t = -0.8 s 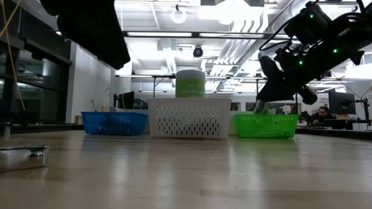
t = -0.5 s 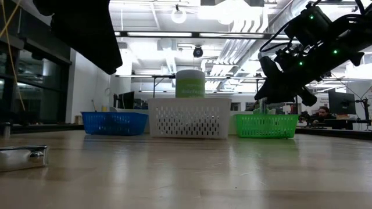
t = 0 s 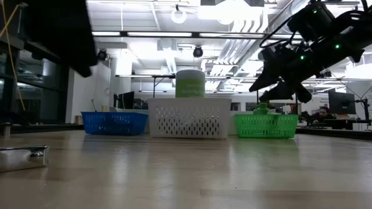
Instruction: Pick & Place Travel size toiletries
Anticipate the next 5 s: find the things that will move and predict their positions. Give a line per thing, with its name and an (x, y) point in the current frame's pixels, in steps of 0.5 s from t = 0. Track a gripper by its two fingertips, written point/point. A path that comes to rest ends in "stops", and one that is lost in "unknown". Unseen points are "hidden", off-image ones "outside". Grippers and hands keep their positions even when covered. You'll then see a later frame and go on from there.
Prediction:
shiny silver tube: (21, 158) (21, 158) (21, 157) (21, 155) (21, 154) (22, 154) (125, 99) (200, 60) (233, 42) (237, 39) (242, 35)
robot's left gripper: (91, 74)/(96, 64) (28, 113)/(32, 105) outside outside outside outside (107, 108)/(107, 108) (200, 69)/(200, 69) (226, 52)/(226, 52) (231, 48)/(231, 48) (231, 47)/(232, 47)
robot's right gripper: (250, 92)/(260, 100) (250, 72)/(254, 85) (252, 73)/(255, 85) (253, 75)/(256, 87) (255, 76)/(258, 88) (261, 70)/(260, 82) (271, 60)/(266, 75) (292, 68)/(278, 77) (267, 47)/(256, 52) (251, 18)/(241, 28) (246, 27)/(244, 29)

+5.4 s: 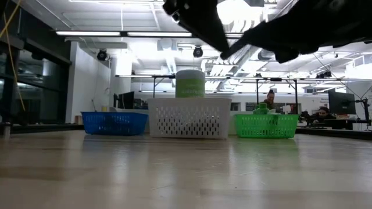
shiny silver tube: (242, 43) (256, 63) (257, 90) (262, 119) (265, 131) stops
robot's left gripper: (222, 51)/(226, 52) (171, 46)/(175, 52) (135, 70)/(137, 71) (117, 43)/(115, 39) (103, 32)/(99, 28) (87, 36)/(82, 32) (89, 41)/(85, 38) (89, 40)/(86, 36) (84, 32)/(73, 24) (79, 41)/(65, 35) (79, 44)/(65, 37)
robot's right gripper: (244, 34)/(243, 36) (255, 60)/(256, 61) (257, 86)/(259, 86) (250, 104)/(254, 106) (245, 83)/(253, 92) (254, 32)/(253, 47) (279, 27)/(270, 44) (291, 32)/(282, 49) (298, 31)/(286, 48) (298, 44)/(287, 59) (298, 46)/(287, 61)

